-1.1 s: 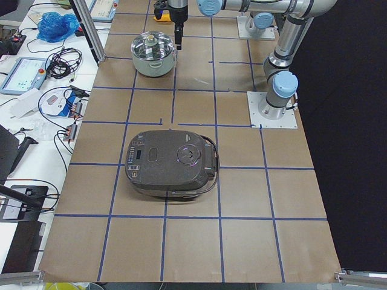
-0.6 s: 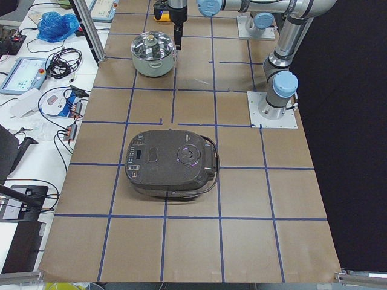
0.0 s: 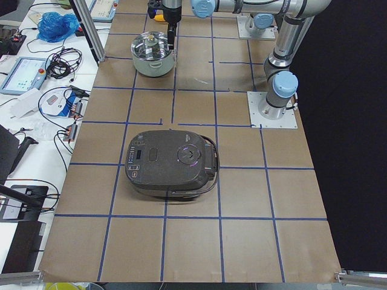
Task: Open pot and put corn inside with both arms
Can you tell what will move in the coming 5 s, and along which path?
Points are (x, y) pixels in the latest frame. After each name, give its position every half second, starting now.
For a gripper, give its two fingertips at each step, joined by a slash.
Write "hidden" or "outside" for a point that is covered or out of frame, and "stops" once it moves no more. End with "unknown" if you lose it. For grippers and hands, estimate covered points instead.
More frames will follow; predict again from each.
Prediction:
glass pot lid: (152, 45) (152, 45) (152, 45) (153, 45) (153, 46) (151, 56) (148, 69) (145, 82) (146, 95) (147, 102) (148, 104)
left gripper: (171, 49)/(171, 43) (161, 47)/(161, 41) (151, 44)/(151, 39) (146, 43)/(147, 38) (149, 43)/(149, 39) (147, 53)/(147, 49) (144, 66)/(144, 62) (141, 79)/(141, 75) (142, 94)/(142, 89) (145, 94)/(145, 89) (148, 83)/(148, 77)
right gripper: outside outside outside outside outside outside outside (153, 26)/(153, 22) (153, 37)/(153, 33) outside outside

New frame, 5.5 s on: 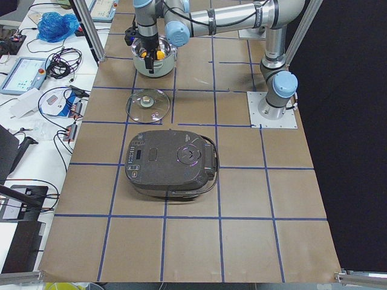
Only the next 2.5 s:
left gripper: (151, 73)/(151, 66) (158, 63)/(158, 57) (165, 54)/(165, 47) (172, 44)/(172, 38) stops

